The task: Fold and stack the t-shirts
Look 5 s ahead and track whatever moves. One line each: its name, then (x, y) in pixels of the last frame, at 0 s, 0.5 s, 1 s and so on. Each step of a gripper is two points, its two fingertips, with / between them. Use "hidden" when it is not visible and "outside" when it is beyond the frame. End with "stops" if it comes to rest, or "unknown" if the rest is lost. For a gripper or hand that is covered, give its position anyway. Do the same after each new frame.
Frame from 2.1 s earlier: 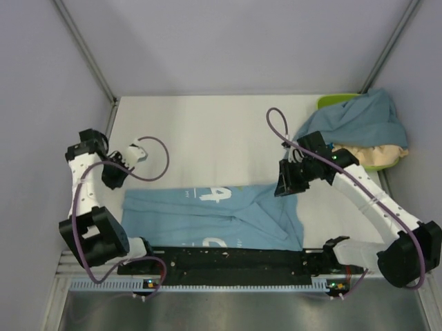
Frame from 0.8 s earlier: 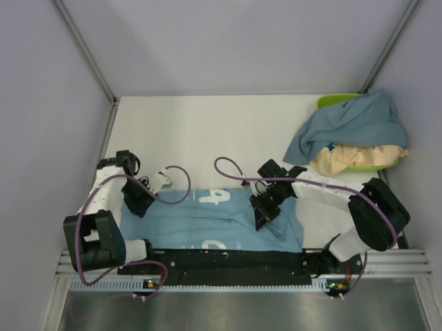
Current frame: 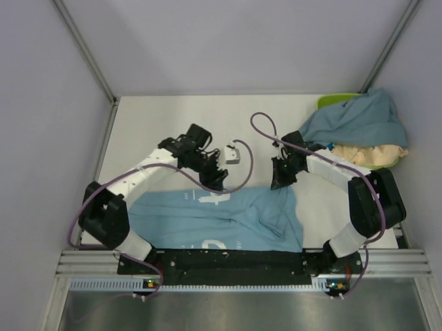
blue printed t-shirt: (213, 219) (215, 218) (215, 218) (215, 217) (216, 216) (214, 207) (209, 186) (208, 180) (207, 181) (206, 177) (214, 167)
robot's left gripper: (222, 180)/(223, 191) (262, 199)/(259, 209) (258, 211)/(258, 211) (249, 228)/(244, 236) (244, 223)/(240, 231) (166, 173)/(172, 179) (140, 196)/(147, 201) (144, 206)/(147, 208) (148, 212)/(152, 215) (151, 202)/(159, 208) (186, 195)/(186, 195)
robot's right gripper: (271, 188)/(272, 188) (278, 192)/(284, 193) (280, 189)/(287, 190) (283, 188)/(291, 189) (288, 184)/(301, 186) (282, 171)/(282, 171) (245, 118)/(248, 118) (258, 114)/(269, 116) (274, 153)/(284, 154) (260, 128)/(260, 128) (253, 109)/(259, 113)

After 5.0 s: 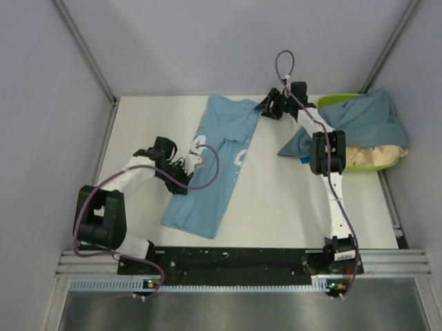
blue printed t-shirt: (214, 166) (214, 166) (214, 166) (214, 166) (214, 166) (215, 164) (219, 158) (221, 156) (221, 156) (220, 159) (219, 162)
robot's left gripper: (187, 194)/(187, 194) (195, 191)/(195, 191) (204, 207)/(204, 207) (201, 205)/(201, 205) (207, 219)/(207, 219) (218, 222)/(216, 229) (202, 200)/(202, 213) (192, 207)/(191, 220) (192, 210)/(192, 211) (192, 214)/(192, 214) (193, 231)/(193, 231)
robot's right gripper: (253, 110)/(259, 114) (256, 120)/(257, 120) (235, 179)/(235, 179) (239, 175)/(239, 175) (253, 145)/(258, 146) (248, 123)/(250, 124) (254, 104)/(258, 111) (256, 132)/(265, 125) (242, 220)/(236, 203) (239, 231)/(233, 222) (249, 231)/(249, 231)

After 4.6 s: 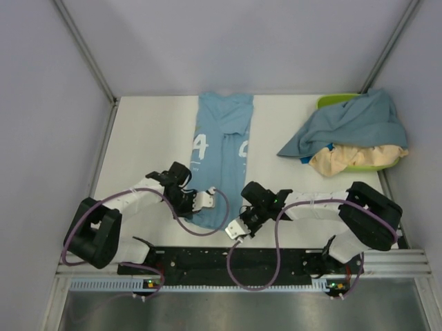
blue printed t-shirt: (220, 160) (218, 163) (217, 154) (217, 149) stops
robot's left gripper: (191, 218)/(191, 218) (195, 218)/(195, 218) (195, 167)/(195, 167) (194, 152)/(194, 153) (196, 149)/(197, 149) (182, 117)/(188, 122) (204, 153)/(204, 153) (196, 146)/(197, 147) (182, 147)/(187, 151) (193, 180)/(196, 191) (194, 182)/(195, 190)
robot's right gripper: (237, 230)/(237, 229) (252, 220)/(252, 220) (244, 159)/(244, 159) (240, 145)/(240, 144) (244, 142)/(244, 142) (246, 128)/(250, 124) (241, 139)/(241, 139) (239, 135)/(239, 135) (248, 143)/(254, 139) (248, 185)/(246, 171) (245, 186)/(244, 181)

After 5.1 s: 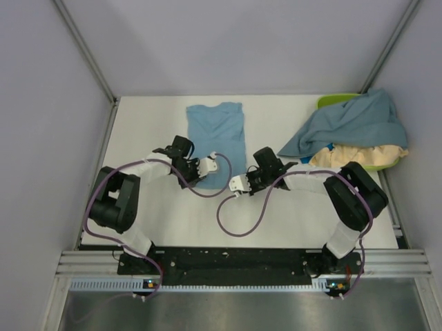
blue printed t-shirt: (217, 146) (218, 159) (217, 178) (216, 170) (218, 168) (222, 165) (226, 162) (227, 160) (227, 160) (226, 160) (208, 159)
robot's left gripper: (194, 184)/(195, 187) (191, 196)/(191, 196) (182, 189)/(182, 189) (187, 147)/(187, 147) (194, 143)/(194, 143) (183, 114)/(191, 120) (209, 138)/(209, 138) (205, 135)/(208, 136) (190, 149)/(203, 149) (206, 159)/(207, 159) (185, 158)/(185, 158)
robot's right gripper: (245, 185)/(245, 183) (252, 194)/(251, 193) (252, 180)/(252, 180) (247, 146)/(247, 146) (251, 148)/(251, 148) (260, 140)/(265, 137) (250, 140)/(251, 140) (248, 141)/(250, 141) (252, 146)/(264, 147) (257, 156)/(270, 157) (264, 145)/(278, 145)

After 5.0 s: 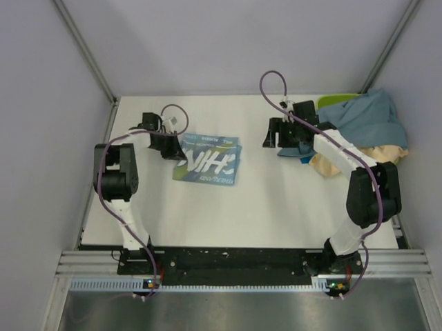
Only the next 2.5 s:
blue printed t-shirt: (208, 159) (184, 148) (160, 136) (139, 126) stops
robot's left gripper: (186, 158)/(186, 158) (129, 133)/(129, 133) (119, 126)/(119, 126) (91, 124)/(106, 122) (144, 141)/(164, 149) (156, 183)/(176, 190)
robot's right gripper: (264, 145)/(278, 145) (272, 143)/(287, 142) (276, 144)/(291, 142) (278, 143)/(295, 140) (283, 155)/(306, 150) (293, 166)/(317, 165)

